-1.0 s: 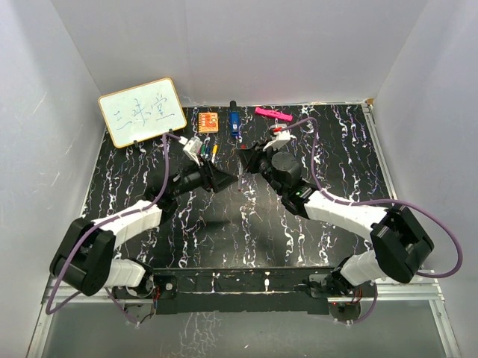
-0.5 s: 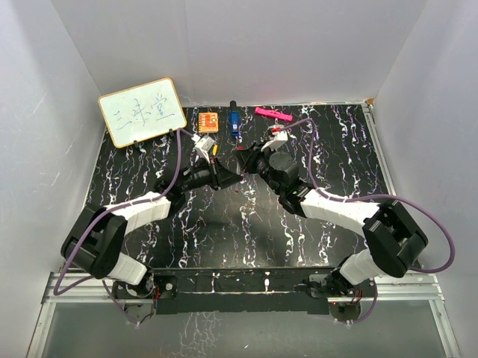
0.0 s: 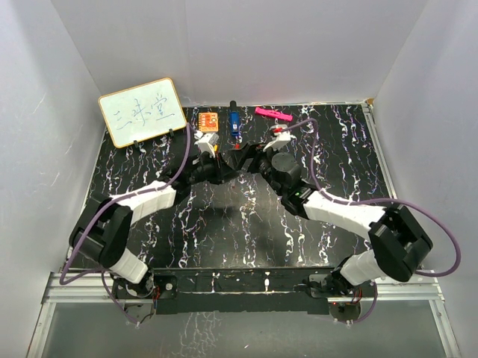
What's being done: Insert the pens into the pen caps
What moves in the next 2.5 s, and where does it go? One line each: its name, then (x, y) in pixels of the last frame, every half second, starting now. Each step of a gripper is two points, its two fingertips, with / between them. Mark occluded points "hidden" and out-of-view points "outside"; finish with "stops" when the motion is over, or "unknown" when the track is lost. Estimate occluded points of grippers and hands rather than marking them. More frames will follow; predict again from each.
white pen with red cap: (235, 166) (225, 161) (220, 161) stops
robot's left gripper: (238, 173)/(239, 174) (226, 165)/(227, 165) (216, 166)/(225, 166) (218, 166)/(227, 167) (203, 156)/(211, 155) (139, 163)/(151, 156)
robot's right gripper: (230, 149)/(250, 148) (248, 153)/(272, 155) (251, 155)/(276, 157) (252, 155)/(277, 157) (270, 161)/(296, 166) (323, 156)/(345, 171)

